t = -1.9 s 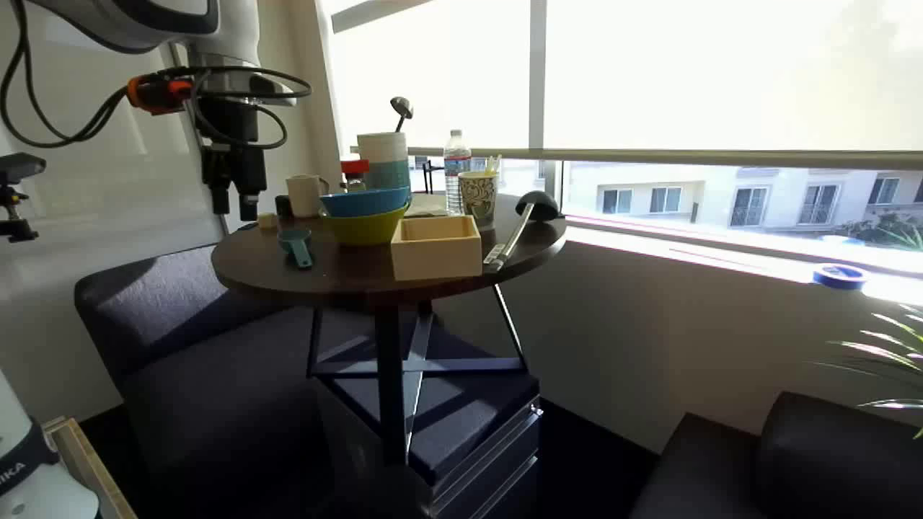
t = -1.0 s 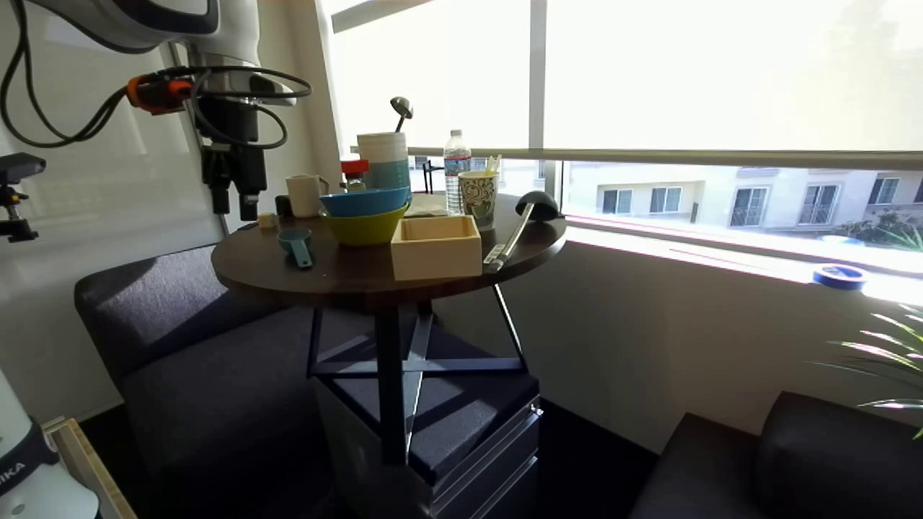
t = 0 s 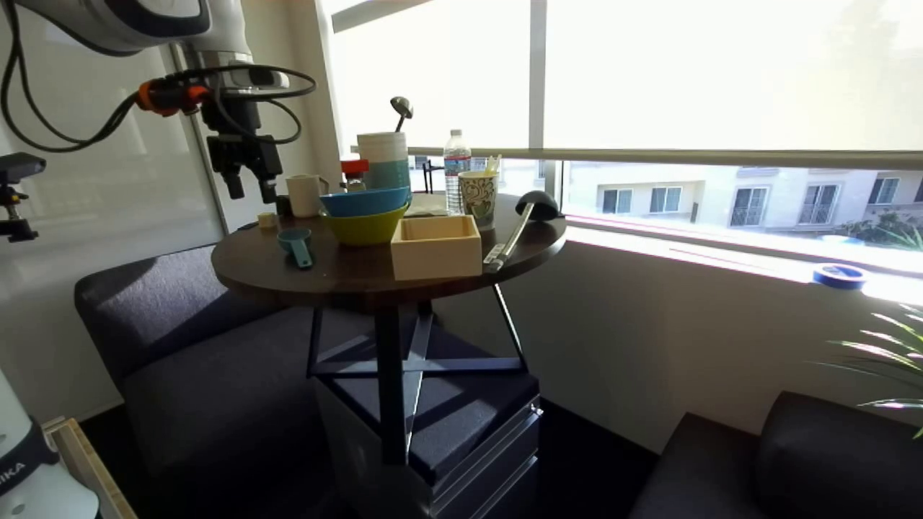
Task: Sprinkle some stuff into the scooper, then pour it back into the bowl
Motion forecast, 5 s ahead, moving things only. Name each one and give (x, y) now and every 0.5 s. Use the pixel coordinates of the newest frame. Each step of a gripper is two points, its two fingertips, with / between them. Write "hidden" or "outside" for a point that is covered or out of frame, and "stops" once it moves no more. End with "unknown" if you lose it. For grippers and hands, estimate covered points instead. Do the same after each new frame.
gripper: (269, 203)/(240, 199) (282, 187)/(250, 187) (282, 186)/(251, 186) (300, 177)/(270, 181) (334, 164)/(308, 169) (361, 184)/(338, 188) (380, 196)/(359, 199) (381, 217)/(366, 218) (375, 214)/(372, 214) (371, 198)/(369, 198) (348, 167)/(347, 167)

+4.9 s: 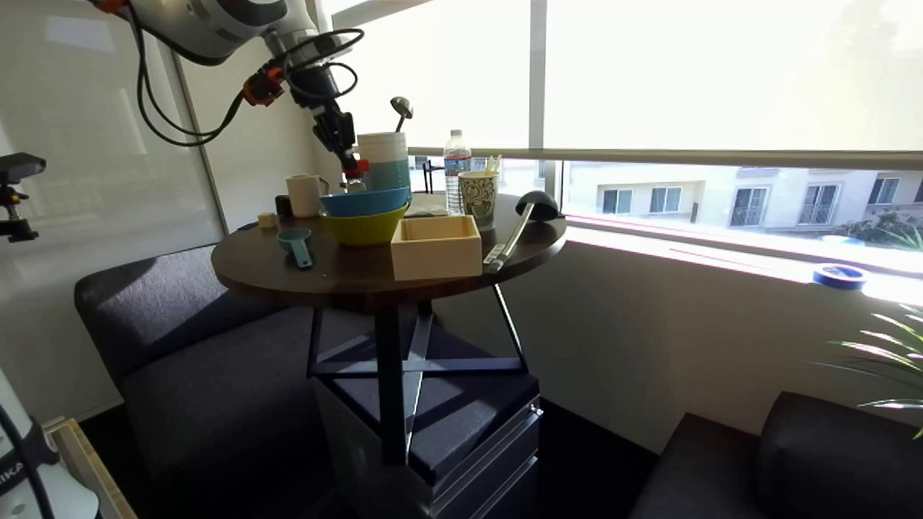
gripper: (354, 169)/(352, 170) (305, 171)/(303, 171) (283, 202)/(280, 201) (286, 218)/(283, 218) (294, 225)/(291, 224) (296, 234)/(292, 233) (305, 232)/(285, 227) (307, 217)/(272, 211) (319, 226)/(275, 224) (318, 246)/(268, 246) (327, 251)/(279, 253)

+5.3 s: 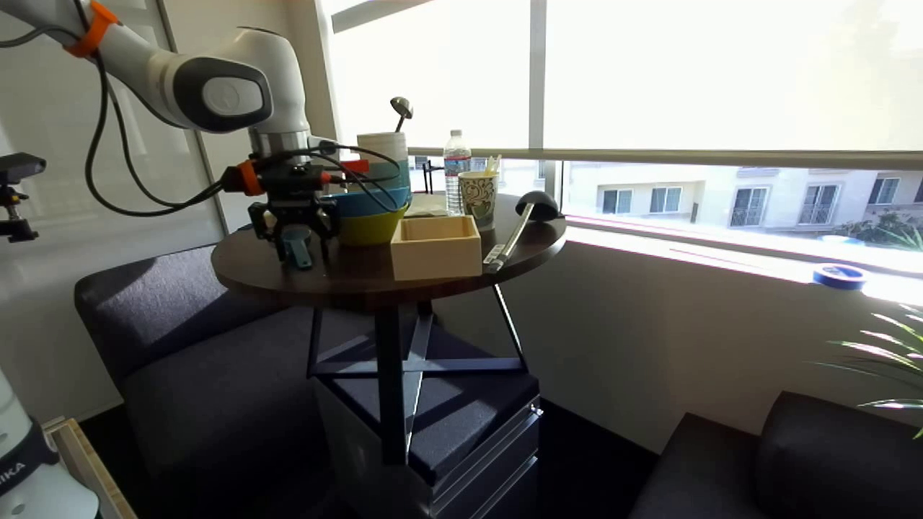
teal measuring scoop: (296, 247) (300, 246) (300, 242) (294, 223) (285, 198) (296, 171) (316, 160) (330, 160) stops
gripper: (324, 256)/(285, 258) (315, 256)/(301, 257) (309, 254)/(305, 254) (304, 238)/(301, 239) (296, 211)/(292, 212) (305, 177)/(301, 179) (331, 170)/(327, 171) (339, 173)/(335, 173) (334, 172)/(331, 171) (335, 168)/(332, 167) (335, 165)/(333, 163)

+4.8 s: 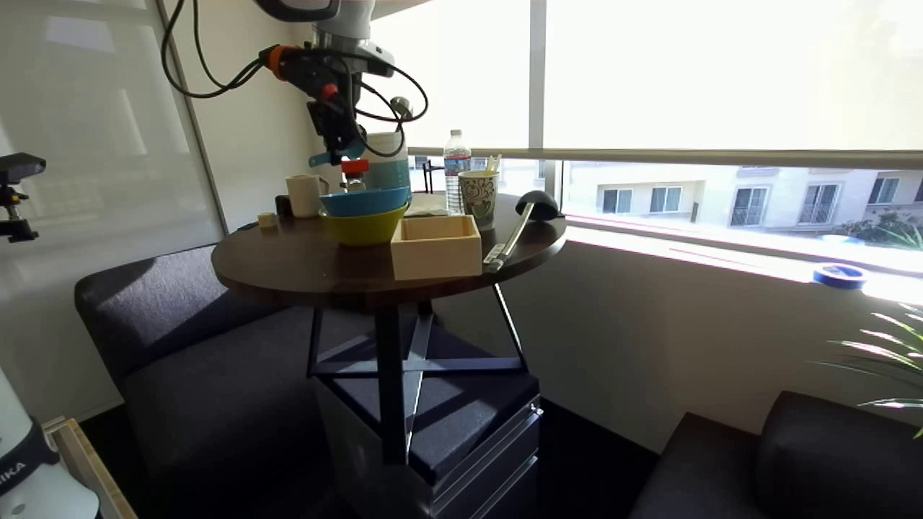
teal measuring scoop: (337, 153) (325, 154) (298, 163) (279, 183) (281, 204) (283, 213) (283, 217) (285, 226) (288, 232) (292, 236) (294, 237)
gripper: (335, 165)/(333, 164) (328, 166)/(325, 164) (295, 172)/(291, 171) (280, 190)/(276, 191) (288, 214)/(285, 215) (288, 218)/(285, 220) (286, 221)/(283, 222) (288, 231)/(285, 233) (298, 235)/(296, 237) (306, 236)/(299, 242) (307, 234)/(296, 245)

